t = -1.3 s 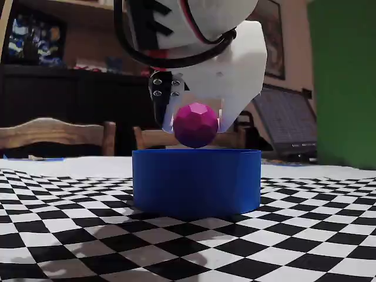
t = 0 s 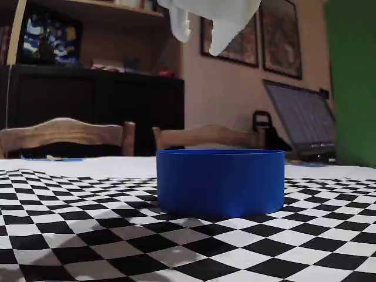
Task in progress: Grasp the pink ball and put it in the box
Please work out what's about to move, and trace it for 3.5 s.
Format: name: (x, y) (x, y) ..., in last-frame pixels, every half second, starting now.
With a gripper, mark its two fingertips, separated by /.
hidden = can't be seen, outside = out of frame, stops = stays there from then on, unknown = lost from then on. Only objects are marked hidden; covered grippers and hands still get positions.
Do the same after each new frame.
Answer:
white robot gripper: (184, 41)/(214, 55) outside outside (213, 47)/(215, 56) (216, 108)/(218, 117) (217, 131)/(219, 141) (217, 143)/(219, 154) (217, 156)/(220, 167)

